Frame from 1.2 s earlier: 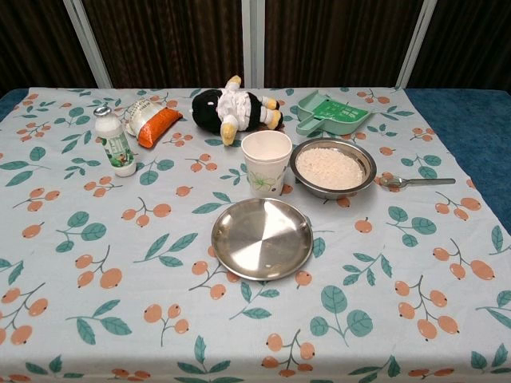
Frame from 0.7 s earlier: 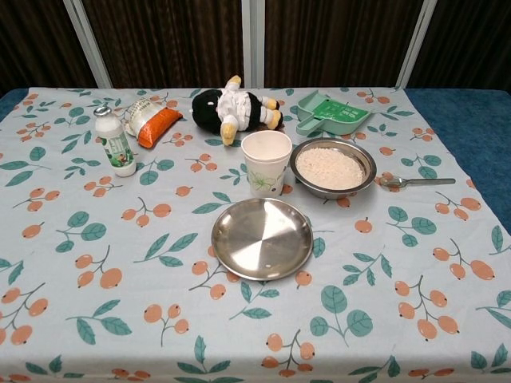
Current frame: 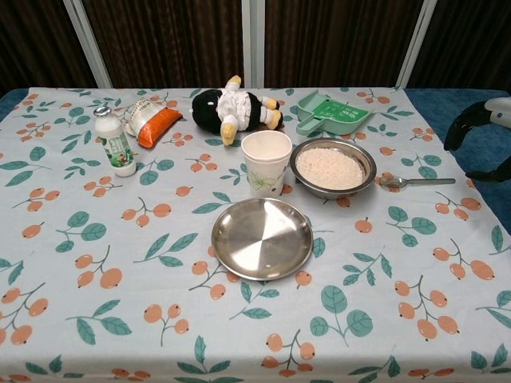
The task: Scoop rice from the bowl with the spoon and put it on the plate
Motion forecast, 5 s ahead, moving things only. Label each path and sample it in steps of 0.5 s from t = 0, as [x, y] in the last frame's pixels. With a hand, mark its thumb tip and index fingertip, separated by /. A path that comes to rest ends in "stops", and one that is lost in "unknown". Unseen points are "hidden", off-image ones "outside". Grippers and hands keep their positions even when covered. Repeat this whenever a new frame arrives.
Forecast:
metal spoon: [414, 182] [414, 182] [414, 182] [414, 182] [414, 183] [426, 170] [416, 140] [383, 146] [356, 157] [350, 160] [363, 150]
five-fingered robot hand: [466, 175]/[446, 148] [436, 184]/[421, 165] [430, 187]/[420, 175] [427, 188]/[420, 178] [425, 188]/[421, 180] [442, 174]/[437, 166] [436, 139]/[429, 133] [403, 140]/[395, 135] [375, 150]/[368, 145] [364, 157]/[359, 152] [382, 152]/[377, 147]

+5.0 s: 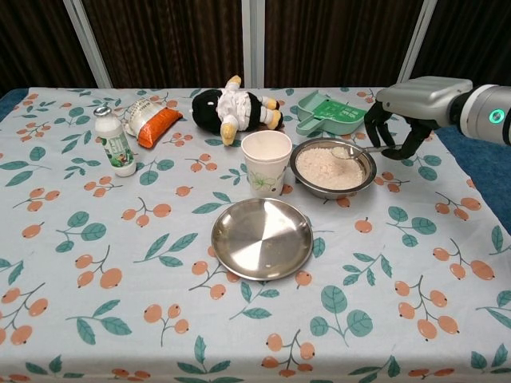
metal spoon: [363, 150] [354, 117] [305, 119] [280, 119] [275, 116] [280, 115] [272, 143] [253, 200] [258, 228] [271, 231] [271, 231]
five-fingered robot hand: [382, 152]/[377, 147] [373, 120]/[366, 113] [326, 114]/[318, 108] [299, 107]/[289, 102] [292, 102]/[281, 99] [297, 102]/[286, 98] [295, 134]/[286, 127] [274, 189]/[264, 182] [277, 195]/[260, 185] [291, 171]/[259, 151] outside

